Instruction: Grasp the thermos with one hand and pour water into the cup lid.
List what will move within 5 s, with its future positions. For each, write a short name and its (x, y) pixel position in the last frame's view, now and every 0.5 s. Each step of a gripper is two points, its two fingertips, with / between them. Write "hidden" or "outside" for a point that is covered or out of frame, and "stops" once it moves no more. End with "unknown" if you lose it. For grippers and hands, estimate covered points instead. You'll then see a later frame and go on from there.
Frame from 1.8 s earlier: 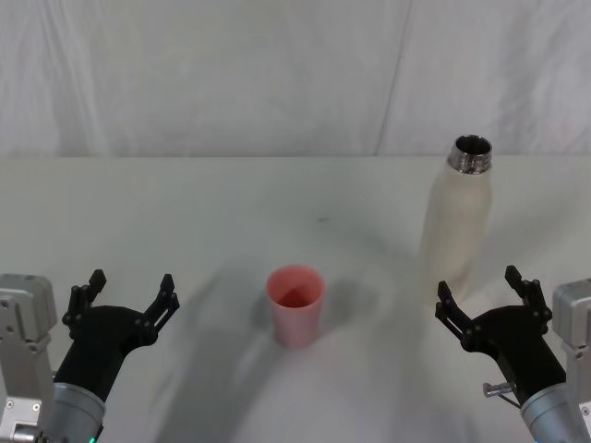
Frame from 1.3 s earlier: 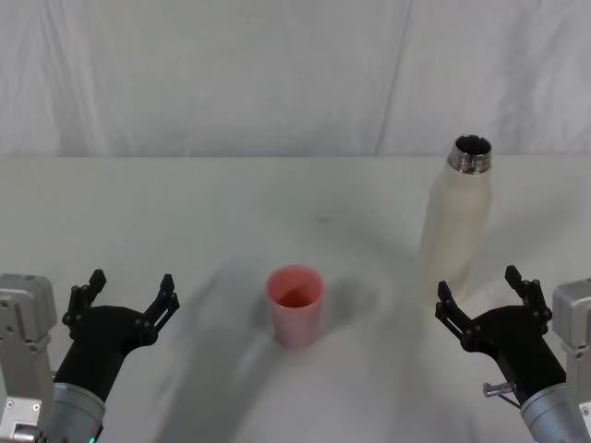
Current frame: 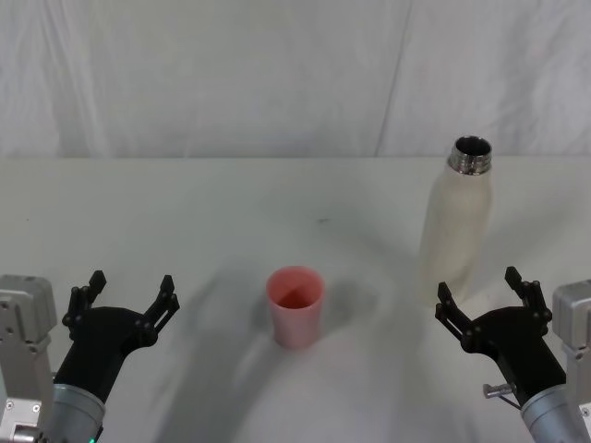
robot's right gripper: (443, 282)/(506, 269) (443, 282)/(506, 269) (443, 282)/(506, 269) (445, 285)/(508, 274) (451, 281)/(511, 273) (442, 274)/(499, 264) (434, 268)/(489, 258) (429, 262)/(483, 253) (431, 252)/(485, 244) (425, 244)/(479, 236) (418, 240)/(471, 232)

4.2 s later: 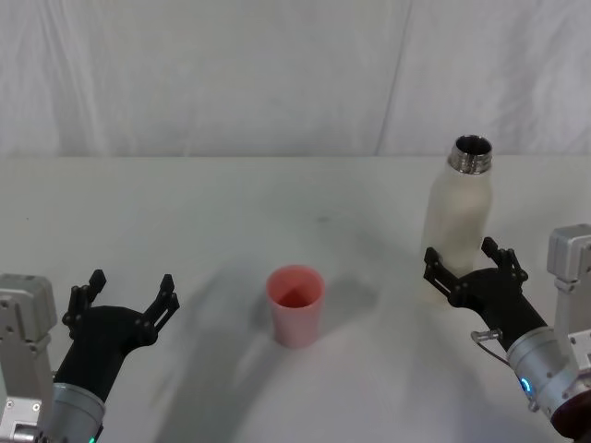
cream thermos bottle: (455, 226) (454, 226) (452, 225) (452, 225) (452, 225) (452, 225) (452, 225) (451, 223) (452, 217) (454, 210) (456, 204)
robot's right gripper: (429, 248)/(483, 240) (422, 242)/(475, 234) (417, 240)/(470, 232) (416, 240)/(469, 233) (417, 240)/(467, 233) (417, 240)/(467, 233) (417, 240)/(467, 233) (417, 240)/(467, 232) (420, 232)/(471, 221) (425, 225)/(478, 207) (426, 221)/(481, 196)

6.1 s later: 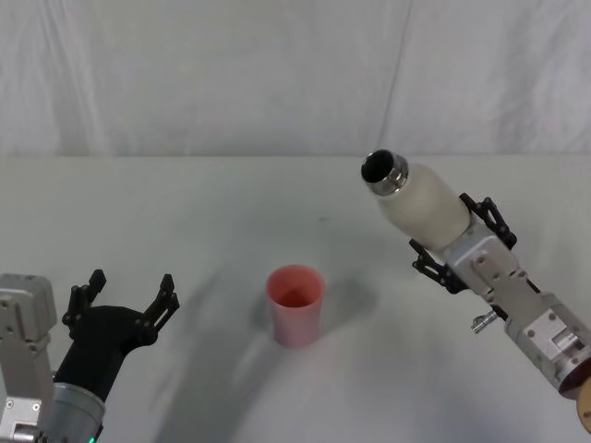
cream thermos bottle: (436, 218) (416, 220) (413, 219) (421, 223) (428, 230) (429, 229) (427, 233) (419, 240) (415, 238) (411, 236) (408, 234)
robot's right gripper: (413, 238)/(461, 197) (401, 245)/(438, 198) (406, 244)/(440, 196) (416, 248)/(450, 199) (424, 253)/(456, 204) (427, 251)/(456, 202) (425, 253)/(452, 202) (420, 260)/(442, 209) (416, 261)/(436, 211) (414, 257)/(431, 207) (411, 251)/(427, 201)

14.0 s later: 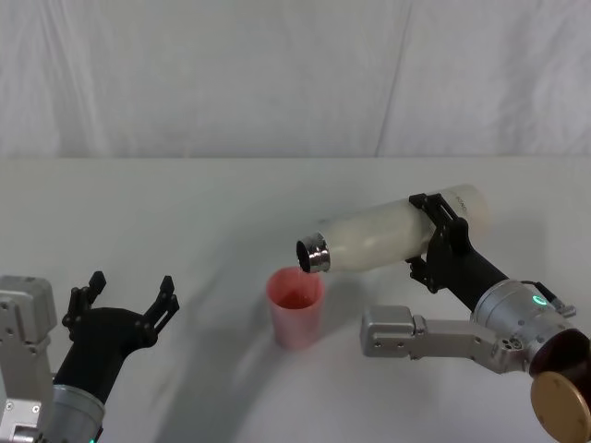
cream thermos bottle: (394, 231) (395, 231) (395, 231) (395, 231) (394, 230) (394, 230) (394, 230) (393, 233) (394, 231) (400, 221) (407, 212)
robot's right gripper: (402, 246)/(413, 196) (401, 247)/(413, 197) (402, 247)/(414, 197) (403, 246)/(414, 196) (402, 245)/(413, 195) (401, 245)/(412, 195) (401, 245)/(412, 195) (398, 248)/(410, 198) (399, 251)/(411, 200) (401, 249)/(417, 198) (402, 237)/(432, 186)

